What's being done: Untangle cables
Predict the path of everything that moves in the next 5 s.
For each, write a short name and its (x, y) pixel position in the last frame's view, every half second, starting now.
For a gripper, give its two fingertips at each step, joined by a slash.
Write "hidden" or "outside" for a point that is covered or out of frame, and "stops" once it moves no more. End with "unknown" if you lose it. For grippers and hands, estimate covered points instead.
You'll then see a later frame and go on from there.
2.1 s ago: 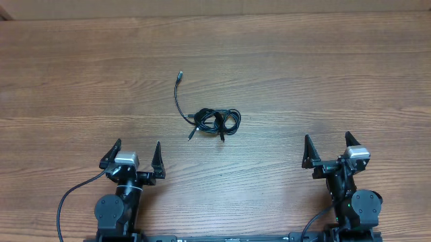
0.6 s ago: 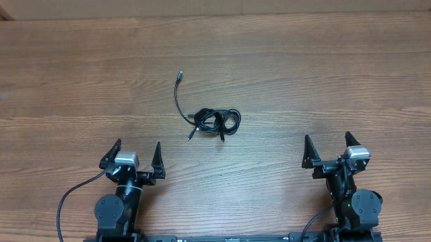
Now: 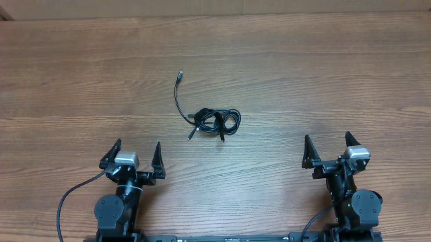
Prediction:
robot's left gripper: (122, 141)/(158, 143) (122, 141)/(158, 143) (122, 141)/(158, 143) (122, 141)/(158, 143) (125, 143)/(160, 145) (122, 141)/(158, 143) (123, 133)/(159, 135) (139, 127)/(174, 128) (165, 124)/(195, 114) (179, 135)/(205, 114) (185, 132)/(205, 108)

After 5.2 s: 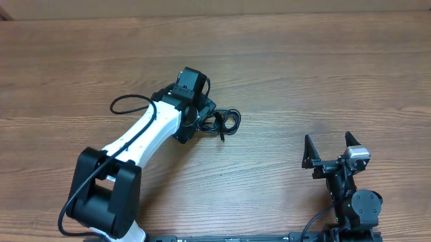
tangled black cable bundle: (214, 120) (214, 120) (214, 121) (219, 117) (227, 115) (234, 123) (235, 127) (230, 136) (224, 144) (213, 147) (211, 143)
robot's left gripper: (186, 132)/(206, 108) (187, 138)/(206, 116) (199, 128)/(200, 128) (202, 122)/(202, 122) (212, 106)/(212, 106) (221, 113)/(222, 113) (222, 116)/(222, 116) (219, 124)/(219, 124) (213, 131)/(213, 131) (201, 133)/(201, 133) (197, 132)/(197, 132)
robot's right gripper: (309, 136)/(344, 134) (309, 136)/(344, 134) (309, 136)/(344, 134) (309, 136)/(344, 134) (309, 136)/(344, 134) (309, 136)/(344, 134) (309, 136)/(344, 134) (309, 136)/(344, 134) (309, 136)/(344, 134) (309, 136)/(344, 134) (299, 140)/(324, 136)

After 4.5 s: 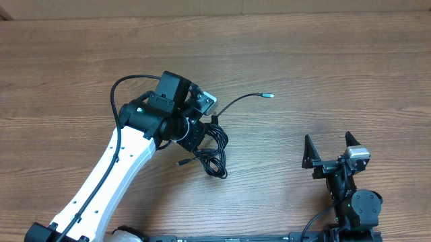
tangled black cable bundle: (213, 147) (211, 143) (214, 144) (239, 147) (254, 134) (267, 142) (274, 148) (273, 142) (269, 135) (263, 134) (252, 131)
robot's left gripper: (201, 133)/(201, 133) (197, 132)/(197, 132) (200, 133)/(200, 133) (227, 134)/(227, 134) (241, 120)/(242, 120) (256, 130)/(256, 130) (261, 133)/(262, 133) (261, 130)/(261, 130) (251, 121)/(252, 121) (236, 120)/(237, 120) (228, 121)/(228, 121)
robot's right gripper: (309, 136)/(344, 134) (299, 140)/(324, 136) (291, 160)/(315, 152) (282, 158)/(306, 152) (272, 165)/(287, 157) (272, 166)/(285, 156) (279, 162)/(280, 162) (279, 163)/(279, 163) (278, 165)/(278, 165) (278, 165)/(278, 165) (274, 160)/(290, 151)

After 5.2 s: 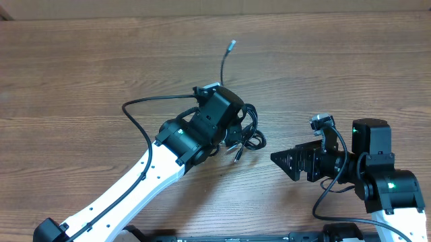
tangled black cable bundle: (246, 128) (265, 139) (276, 149) (276, 149) (275, 148) (271, 137) (270, 120) (270, 111) (269, 120) (262, 135) (253, 144)
robot's left gripper: (229, 122)/(230, 122) (251, 130)/(251, 130) (264, 135)/(264, 135) (260, 131)/(272, 140) (233, 113)/(261, 122) (216, 129)/(237, 135) (218, 128)/(235, 139) (225, 126)/(236, 143) (230, 125)/(238, 146) (232, 112)/(236, 135) (242, 119)/(242, 138)
robot's right gripper: (273, 156)/(295, 149) (274, 156)/(296, 149) (274, 158)/(285, 152) (279, 154)/(279, 154) (279, 155)/(279, 154) (276, 144)/(276, 144) (275, 124)/(275, 124) (277, 112)/(277, 112) (275, 122)/(275, 122) (269, 142)/(269, 142) (264, 144)/(264, 144)

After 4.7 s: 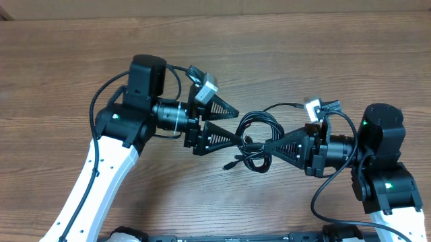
tangled black cable bundle: (259, 141) (249, 147) (241, 151) (241, 149) (240, 150) (238, 150) (234, 147) (230, 142) (230, 141) (232, 143) (237, 147)
robot's left gripper: (239, 116)/(241, 141) (242, 119)/(242, 137) (241, 125)/(241, 129) (240, 129)/(240, 130) (238, 131)/(238, 131) (236, 132)/(236, 132) (232, 129)/(232, 129) (224, 124)/(224, 124) (225, 126)/(225, 126) (226, 127)/(226, 127) (234, 130)/(234, 130)
robot's right gripper: (266, 145)/(266, 145) (260, 146)/(260, 146) (248, 153)/(248, 153) (248, 151)/(248, 151) (248, 151)/(248, 151) (246, 160)/(250, 145) (245, 158)/(255, 147) (257, 141)/(269, 137) (261, 144)/(269, 137) stops

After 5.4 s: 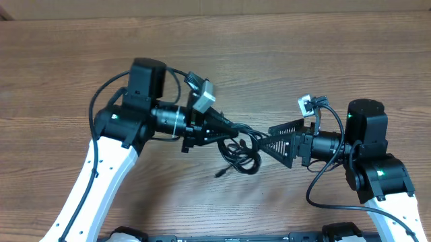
tangled black cable bundle: (240, 148) (246, 143) (247, 140) (246, 138) (245, 136) (251, 126) (252, 128) (267, 143) (268, 143) (272, 138) (276, 133)
robot's left gripper: (238, 133)/(238, 133) (246, 140)/(246, 141) (248, 142)/(248, 142) (245, 135)/(245, 135) (242, 133)/(242, 133) (247, 120)/(247, 120) (249, 114)/(249, 114) (270, 136)/(270, 136) (264, 131)/(264, 131) (261, 120)/(262, 121) (273, 120)/(274, 120)
robot's right gripper: (259, 143)/(269, 131) (257, 133)/(270, 125) (269, 117)/(291, 124) (285, 126)/(311, 141) (305, 114)/(329, 133) (287, 133)/(312, 138) (280, 135)/(303, 129) (286, 123)/(312, 120) (291, 143)/(316, 158) (281, 140)/(299, 154) (281, 130)/(297, 142)

